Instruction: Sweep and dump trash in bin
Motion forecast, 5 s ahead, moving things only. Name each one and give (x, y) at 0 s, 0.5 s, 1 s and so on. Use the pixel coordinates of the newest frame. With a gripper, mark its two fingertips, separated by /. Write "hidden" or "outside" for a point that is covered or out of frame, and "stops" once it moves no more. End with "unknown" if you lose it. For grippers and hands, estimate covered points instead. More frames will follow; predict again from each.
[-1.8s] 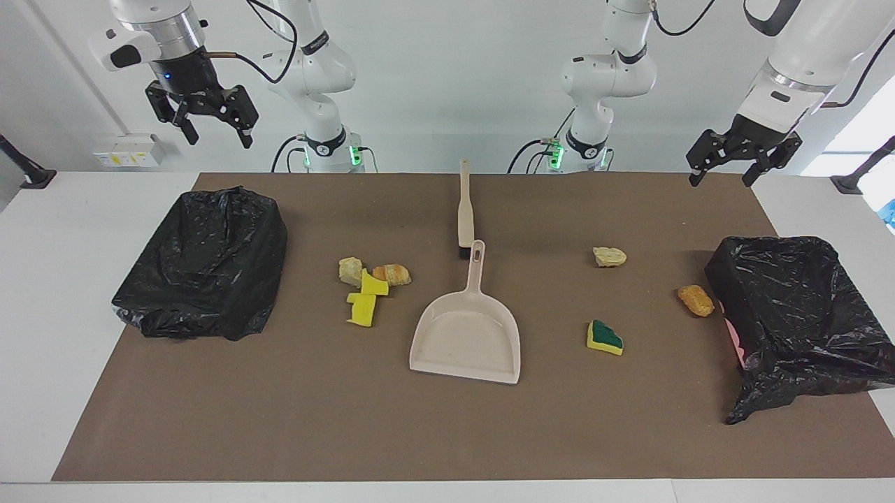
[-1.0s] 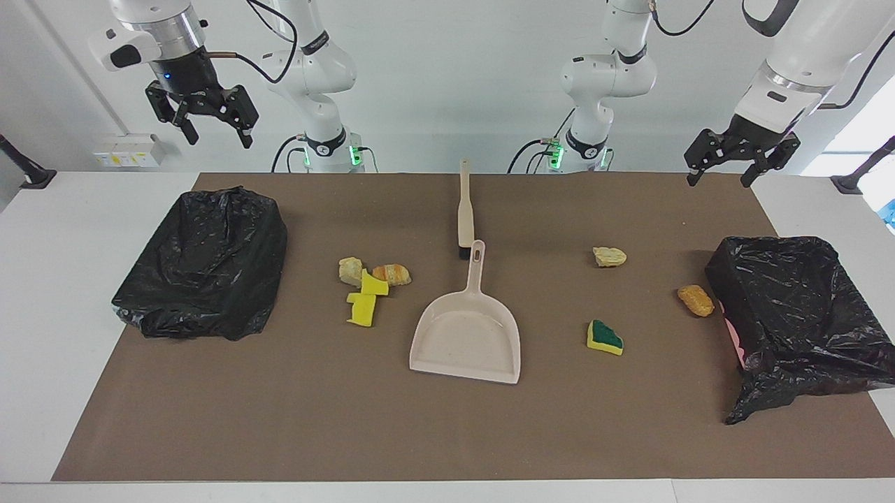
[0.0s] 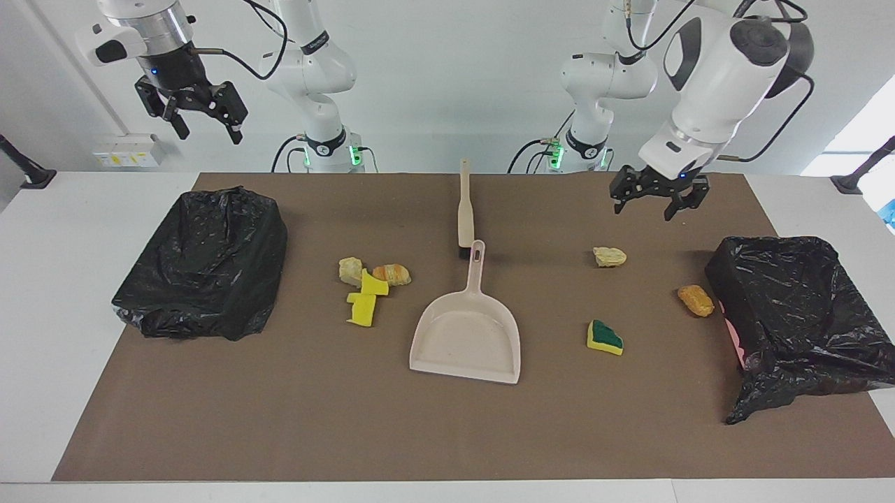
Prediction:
beige hand brush: (466, 212) (466, 212) (466, 212) (466, 212) (466, 212) (473, 215) (518, 231) (600, 255) (680, 264) (673, 267) (629, 271)
orange-brown nugget: (695, 299) (695, 299) (695, 299) (695, 299) (695, 299) (695, 299) (695, 299) (695, 299) (695, 299) (668, 303) (621, 309)
robot's left gripper: (623, 210)/(669, 215) (553, 226)/(594, 231) (518, 207)/(556, 212) (466, 197)/(499, 201) (452, 188)/(477, 192) (465, 192)/(474, 193) (503, 202)/(512, 200) (575, 232)/(584, 228) (657, 241)/(666, 235) (670, 238)/(679, 233) (607, 248)/(617, 245)
robot's right gripper: (187, 136)/(236, 141) (196, 143)/(244, 148) (200, 149)/(248, 153) (213, 161)/(260, 165) (222, 174)/(268, 177) (223, 175)/(269, 178) (245, 176)/(291, 179) (325, 210)/(366, 219) (407, 246)/(445, 257) (454, 275)/(492, 283) (457, 271)/(493, 278)

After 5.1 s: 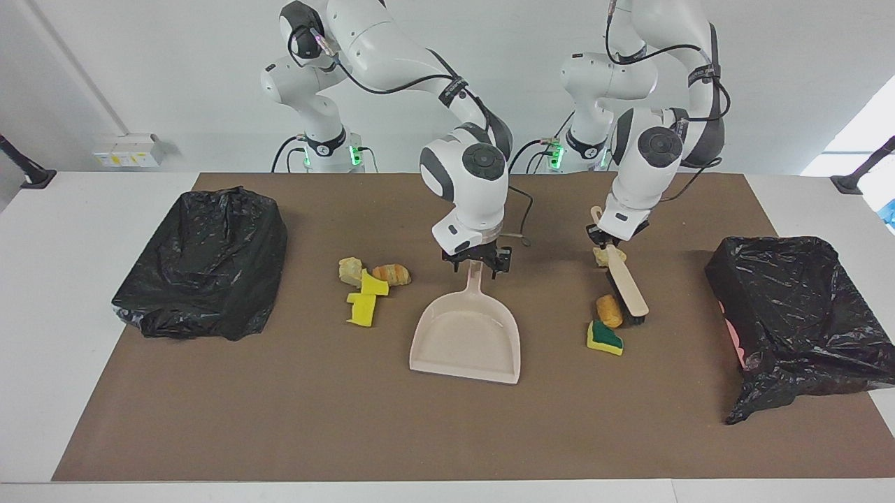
beige hand brush: (621, 272) (673, 271) (674, 272) (673, 273) (669, 273) (660, 275) (641, 274) (645, 273) (642, 310) (578, 300) (539, 277)
beige dustpan: (467, 327) (475, 326) (491, 319) (487, 299) (494, 290) stops
green and yellow sponge: (604, 337) (600, 340) (600, 340) (600, 340) (600, 340) (600, 340) (600, 340) (600, 340) (600, 340) (540, 317) (502, 307)
orange-brown nugget: (608, 310) (596, 310) (596, 310) (596, 310) (596, 310) (596, 310) (596, 310) (596, 310) (596, 310) (556, 296) (507, 286)
robot's left gripper: (604, 247)/(614, 245) (649, 245)/(659, 242) (652, 246)/(662, 243) (652, 245)/(662, 242) (652, 245)/(663, 243) (652, 246)/(663, 246) (628, 246)/(638, 247) (639, 242)/(650, 244) (644, 282)/(655, 285) (583, 269)/(593, 273) (528, 236)/(538, 240)
robot's right gripper: (458, 270)/(493, 277) (467, 268)/(480, 268) (438, 266)/(450, 259) (422, 274)/(427, 263) (442, 268)/(445, 257) stops

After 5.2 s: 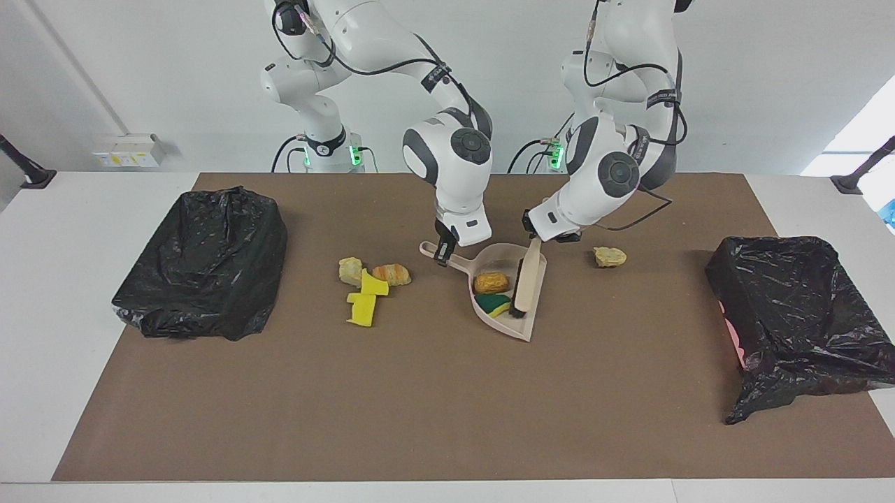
beige hand brush: (529, 270) (605, 267) (632, 239) (624, 224) (590, 226) (542, 231) (525, 232) (570, 245) (593, 251) (571, 246) (531, 234)
beige dustpan: (499, 286) (498, 288) (495, 283) (490, 275) (487, 271) (487, 270) (487, 270) (480, 268) (428, 267) (307, 241) (191, 217)
green and yellow sponge: (492, 305) (494, 306) (495, 303) (492, 294) (488, 289) (488, 289) (488, 289) (479, 288) (419, 285) (294, 262) (187, 236)
orange-brown nugget: (491, 284) (491, 284) (488, 281) (484, 274) (481, 269) (480, 268) (479, 267) (471, 265) (417, 260) (294, 234) (181, 213)
pale bread wedge: (608, 257) (608, 257) (608, 257) (608, 257) (586, 258) (532, 261) (502, 255) (493, 253) (449, 252) (328, 223) (215, 196)
robot's left gripper: (534, 237)/(543, 240) (589, 239)/(599, 237) (612, 221)/(620, 215) (603, 199)/(610, 193) (571, 209)/(579, 205) (530, 210)/(539, 208) (503, 202)/(512, 202) (554, 217)/(563, 216) (574, 225)/(584, 223) (555, 219)/(565, 218) (519, 206)/(529, 205)
robot's right gripper: (443, 265)/(447, 255) (442, 266)/(446, 256) (439, 273)/(441, 262) (434, 262)/(436, 251) (432, 260)/(434, 250) (432, 260)/(434, 249) (431, 259)/(433, 249) (425, 253)/(428, 243) (362, 236)/(370, 226) (228, 207)/(239, 196) (108, 191)/(119, 179)

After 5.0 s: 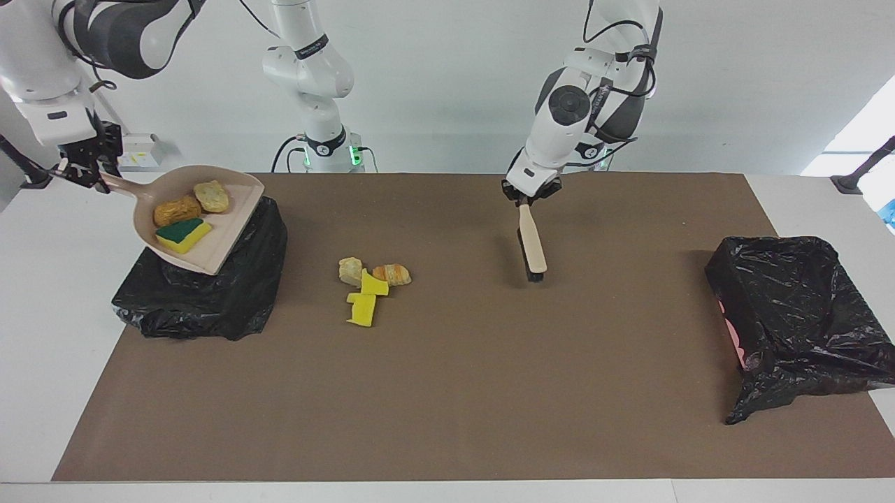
beige hand brush: (530, 233) (496, 221) stops
beige dustpan: (187, 217) (159, 213) (147, 217) (144, 217) (127, 188) (160, 159) (221, 187) (280, 223) (353, 258) (430, 304) (487, 341)
green and yellow sponge: (183, 235) (164, 232) (173, 241) (202, 253) (200, 247) (197, 254) stops
orange-brown nugget: (178, 212) (153, 211) (163, 219) (209, 227) (197, 228) stops
pale bread wedge: (211, 196) (188, 198) (190, 206) (233, 220) (232, 228) (232, 228) hidden hidden (232, 228) stops
robot's left gripper: (518, 205)/(527, 204) (485, 197)/(494, 197) (488, 207)/(517, 205) (554, 213)/(591, 212) (638, 204)/(677, 209) (690, 201)/(735, 204) (700, 197)/(747, 199) stops
robot's right gripper: (106, 190)/(116, 179) (73, 194)/(80, 183) (64, 201)/(66, 188) (68, 205)/(69, 192) (36, 157)/(39, 144) (73, 117)/(81, 105) (149, 135)/(162, 127) (242, 157)/(258, 153) (339, 194)/(354, 193) (413, 241)/(427, 240) (478, 278)/(492, 278)

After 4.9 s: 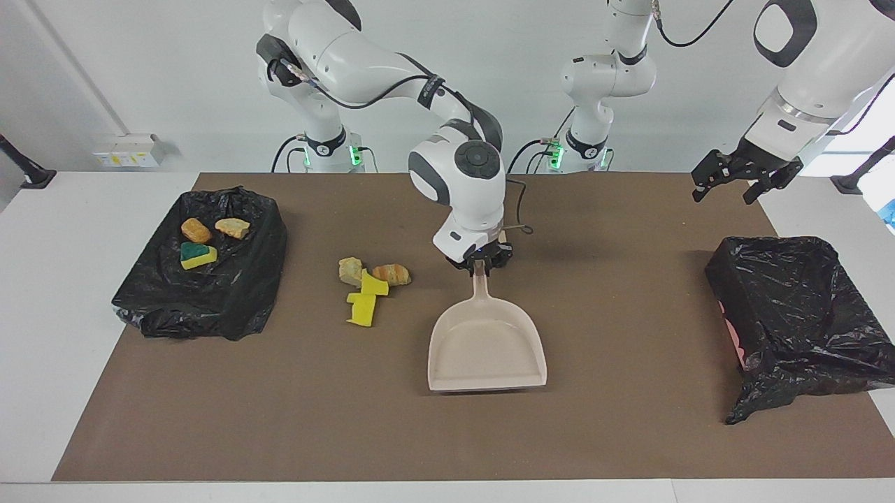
beige hand brush: (495, 221) hidden hidden (495, 221) (495, 221) (495, 221) (495, 221) (493, 222) (442, 210) (370, 234) (341, 262)
beige dustpan: (485, 340) (499, 353) stops
robot's left gripper: (700, 197)/(747, 199) (700, 197)/(747, 199) (700, 197)/(747, 199) (700, 197)/(747, 199) (700, 197)/(747, 199) (700, 197)/(747, 199) (700, 197)/(747, 199) (700, 197)/(747, 199) (697, 196)/(744, 198) (657, 201)/(706, 207) (577, 228)/(621, 236)
robot's right gripper: (473, 275)/(487, 275) (485, 292)/(498, 291) (477, 284)/(513, 283) (455, 216)/(498, 215) (468, 181)/(505, 178) (476, 182)/(508, 179) (482, 188)/(502, 186) (484, 194)/(493, 193) (440, 175)/(450, 176) (368, 188)/(379, 188) (315, 226)/(326, 226)

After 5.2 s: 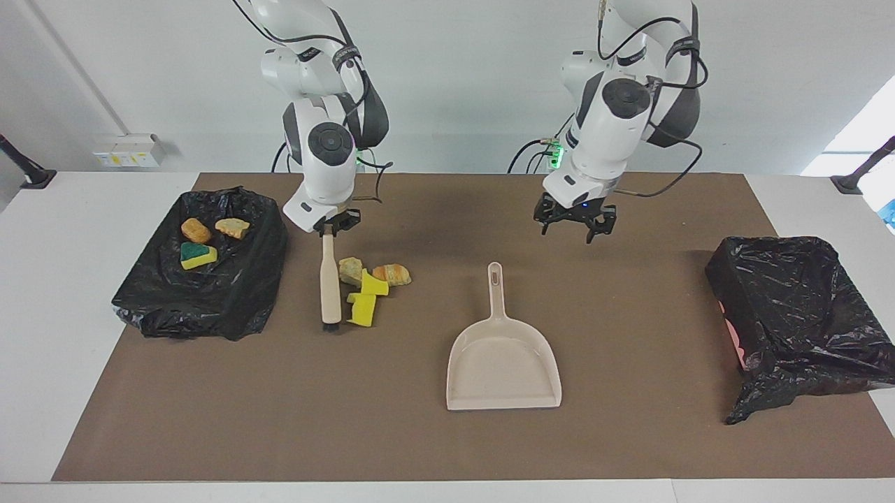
beige hand brush: (329, 275) (362, 272) (350, 263) (337, 254) (329, 249) (330, 249) (334, 251) (344, 251) (356, 250) (376, 251) (401, 251)
beige dustpan: (502, 355) (502, 355) (502, 355) (502, 355) (501, 355) (508, 360) (525, 363) (523, 335) (507, 301) (493, 284) (485, 277)
pale yellow chunk: (351, 271) (372, 267) (381, 267) (382, 267) (382, 267) (382, 267) (382, 267) (382, 267) (382, 267) (394, 264) (414, 260)
small striped croissant: (392, 274) (403, 272) (412, 271) (413, 271) (413, 271) (413, 271) (413, 271) (413, 271) (413, 271) (423, 268) (439, 263)
yellow sponge wedge: (373, 284) (394, 282) (405, 282) (406, 282) (406, 282) (406, 282) (406, 282) (406, 282) (406, 282) (411, 282) (421, 281)
yellow sponge block: (361, 309) (383, 307) (391, 307) (392, 307) (392, 307) (392, 307) (392, 307) (392, 307) (392, 307) (396, 310) (404, 313)
robot's left gripper: (544, 233)/(585, 240) (496, 262)/(536, 265) (487, 286)/(527, 288) (472, 288)/(510, 291) (479, 294)/(505, 295) (491, 296)/(504, 296) (541, 300)/(555, 304) (565, 282)/(575, 292) (568, 268)/(573, 279) (542, 252)/(545, 263) (540, 253)/(543, 263)
robot's right gripper: (323, 234)/(334, 234) (352, 234)/(362, 233) (352, 224)/(362, 224) (327, 205)/(338, 206) (325, 208)/(336, 208) (328, 209)/(339, 209) (329, 209)/(340, 210) (337, 213)/(347, 213) (349, 211)/(360, 211) (357, 214)/(367, 214) (403, 214)/(413, 213)

